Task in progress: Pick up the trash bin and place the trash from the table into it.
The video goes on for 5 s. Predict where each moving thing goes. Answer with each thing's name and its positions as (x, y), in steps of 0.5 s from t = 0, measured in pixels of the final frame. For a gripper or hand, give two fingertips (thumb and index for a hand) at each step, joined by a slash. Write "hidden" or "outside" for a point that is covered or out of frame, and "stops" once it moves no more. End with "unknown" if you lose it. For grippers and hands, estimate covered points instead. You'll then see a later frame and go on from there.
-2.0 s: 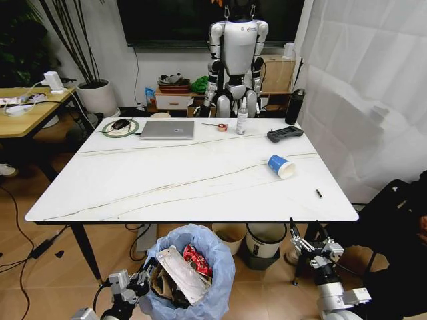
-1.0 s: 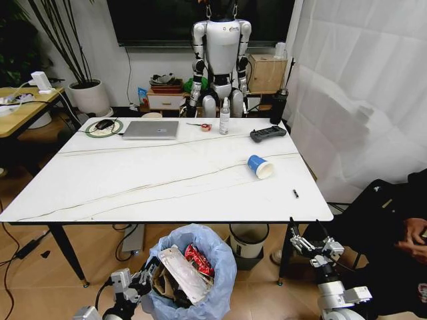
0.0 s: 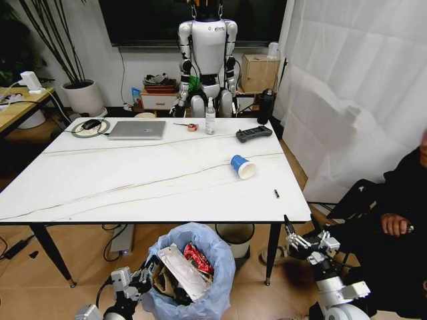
trash bin with blue liner: (189, 273) (182, 270) (178, 266) (177, 263) (177, 263) (177, 262) (179, 260) (181, 258) stops
blue and white paper cup: (243, 167) (242, 167) (242, 167) (242, 167) (242, 166) (241, 166) (231, 174) (211, 198) (192, 226) (190, 241) (190, 241)
seated person's hand: (383, 221)/(386, 233) (384, 227)/(385, 241) (378, 232)/(378, 239) (377, 231)/(375, 239) (376, 229)/(374, 239) (373, 228)/(371, 239) stops
robot's left gripper: (152, 257)/(152, 257) (144, 257)/(144, 257) (137, 251)/(137, 251) (136, 249)/(136, 249) (136, 248)/(136, 248) (137, 248)/(137, 248) (140, 248)/(140, 248) (140, 243)/(140, 243) (140, 243)/(141, 243) stops
robot's right gripper: (310, 216)/(288, 218) (297, 174)/(276, 173) (256, 171)/(238, 168) (246, 166)/(229, 164) (240, 167)/(231, 166) (236, 166)/(236, 166) (242, 163)/(242, 163) (209, 207)/(209, 207) (191, 237)/(191, 237) (193, 240)/(185, 247) (217, 220)/(197, 233)

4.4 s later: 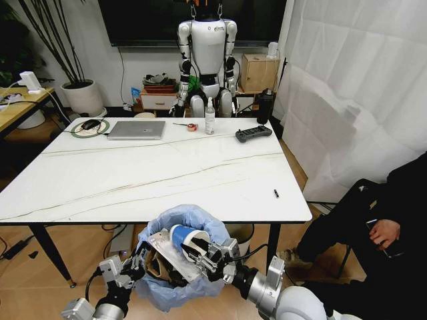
small black battery: (276, 193) (276, 193) (276, 193) (276, 193) (275, 194) (266, 185) (227, 187) (184, 220) (182, 232) (179, 233) hidden
seated person's hand: (372, 227)/(370, 239) (373, 228)/(371, 239) (373, 228)/(372, 240) (374, 228)/(372, 240) (369, 228)/(370, 238) (363, 225)/(366, 233) stops
robot's right gripper: (190, 241)/(183, 247) (213, 224)/(194, 237) (277, 178)/(256, 182) (285, 195)/(268, 198) (279, 198)/(272, 199) (274, 200)/(273, 200) (219, 174)/(219, 174) (187, 236)/(187, 236) (188, 235)/(188, 235) (184, 237)/(184, 237) (191, 229)/(182, 239)

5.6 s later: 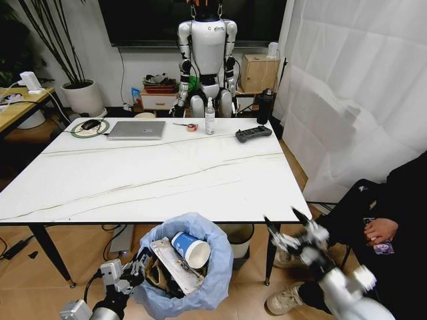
trash bin with blue liner: (184, 265) (180, 267) (177, 267) (179, 268) (178, 272) (175, 277) (169, 283) (164, 286) stops
blue and white paper cup: (191, 249) (187, 251) (185, 253) (187, 253) (184, 259) (182, 265) (175, 272) (169, 277) stops
seated person's hand: (366, 227)/(367, 239) (365, 227)/(367, 239) (365, 227)/(367, 239) (367, 225)/(369, 237) (368, 222)/(370, 234) (369, 217)/(371, 230) (366, 212)/(368, 223) (364, 206)/(366, 217) (361, 201)/(364, 212) (361, 197)/(363, 207) (361, 193)/(364, 204)
robot's left gripper: (144, 248)/(144, 248) (141, 248)/(141, 248) (139, 248)/(139, 248) (141, 252)/(141, 252) (139, 259)/(140, 259) (138, 266)/(139, 265) (133, 275)/(133, 275) (130, 279)/(130, 279) stops
robot's right gripper: (291, 210)/(268, 219) (307, 240)/(281, 245) stops

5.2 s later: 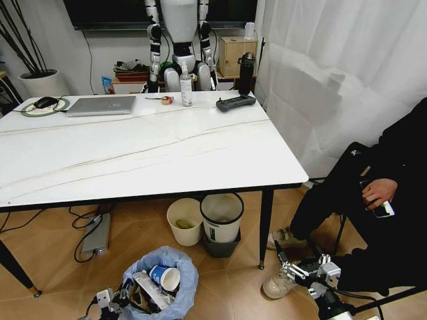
seated person's hand: (362, 191)/(366, 203) (365, 187)/(368, 199) (368, 184)/(370, 196) (371, 181)/(373, 193) (373, 178)/(376, 189) stops
robot's left gripper: (127, 280)/(128, 280) (128, 279)/(128, 279) (127, 280)/(128, 280) (126, 280)/(127, 280) (125, 278)/(125, 278) (126, 279)/(126, 279) (125, 281)/(128, 279) (114, 287)/(126, 282) (105, 273)/(128, 268) (111, 247)/(138, 247) (111, 248)/(138, 248)

